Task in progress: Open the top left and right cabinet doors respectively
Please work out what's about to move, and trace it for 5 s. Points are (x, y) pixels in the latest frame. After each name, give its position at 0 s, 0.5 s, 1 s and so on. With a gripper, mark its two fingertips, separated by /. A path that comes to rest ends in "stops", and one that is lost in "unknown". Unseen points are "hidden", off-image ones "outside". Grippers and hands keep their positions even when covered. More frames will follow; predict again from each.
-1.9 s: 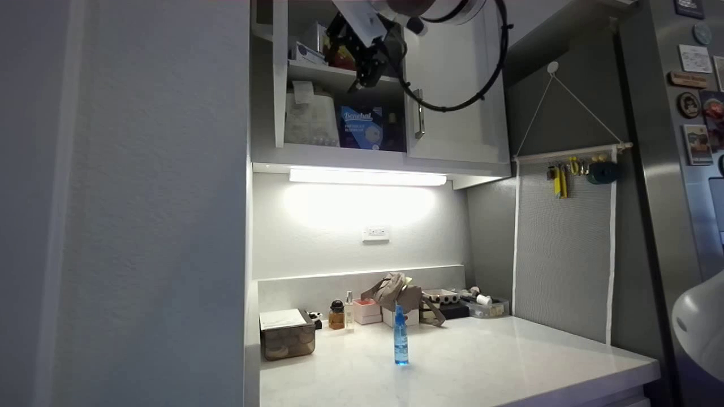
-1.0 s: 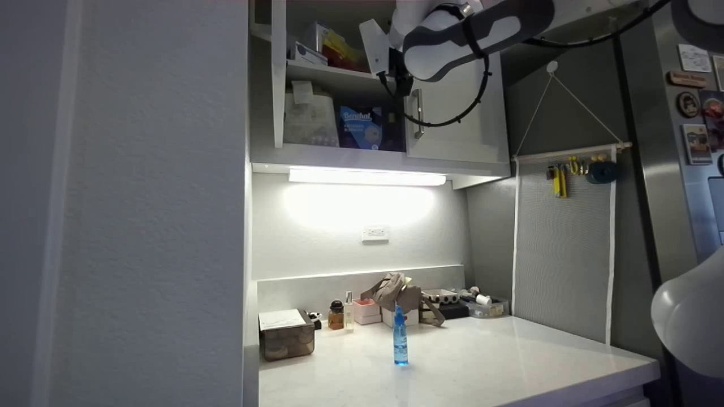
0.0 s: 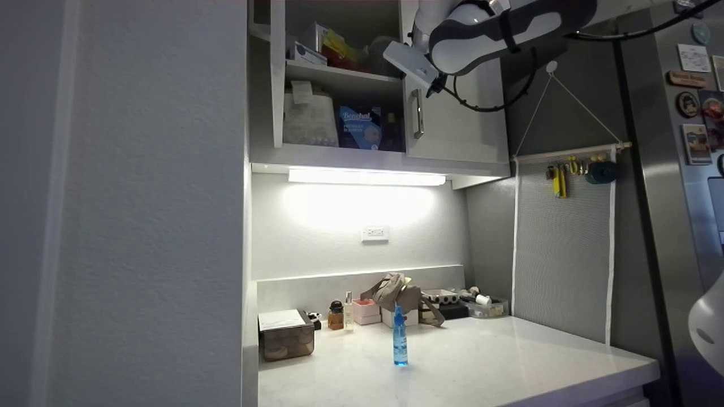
gripper: (428, 94)/(404, 77) (428, 95)/(402, 82) (434, 92)/(406, 86) (432, 98)/(404, 100) (429, 115)/(401, 121) (431, 122)/(404, 127) (429, 120)/(403, 123) (421, 121)/(410, 122) (421, 121)/(416, 121) (426, 119)/(421, 118) (442, 111)/(437, 110)

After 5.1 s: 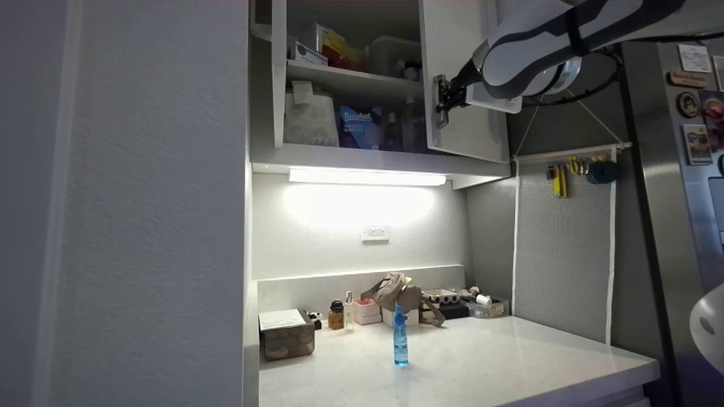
white cabinet door with metal handle: (464, 76) (473, 74) (489, 71) (508, 69) (504, 70) (488, 71) (481, 72) stops
gripper: (445, 110)/(440, 109) (466, 103)/(461, 101) (495, 95)/(490, 93) (528, 91)/(519, 87) (547, 95)/(521, 80) (520, 106)/(487, 94) (503, 119)/(467, 116) (471, 122)/(437, 119) (450, 118)/(416, 109) (431, 106)/(410, 94) (436, 92)/(433, 90)

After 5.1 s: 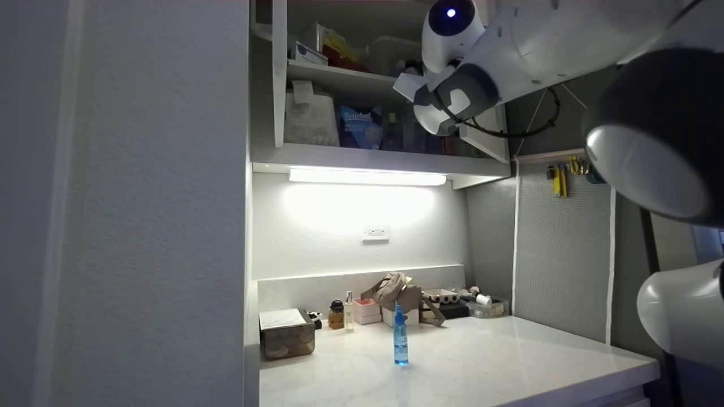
white cabinet door with metal handle: (478, 72) (492, 71) (511, 69) (528, 68) (542, 68) (554, 69) (560, 70) stops
gripper: (439, 89)/(438, 88) (458, 74)/(457, 74) (484, 75)/(483, 75) (505, 82)/(504, 82) (520, 84)/(520, 84) (531, 84)/(531, 84) (537, 88)/(537, 88) (503, 96)/(502, 96) (477, 108)/(472, 106) (481, 122)/(456, 121) (480, 134)/(449, 137)

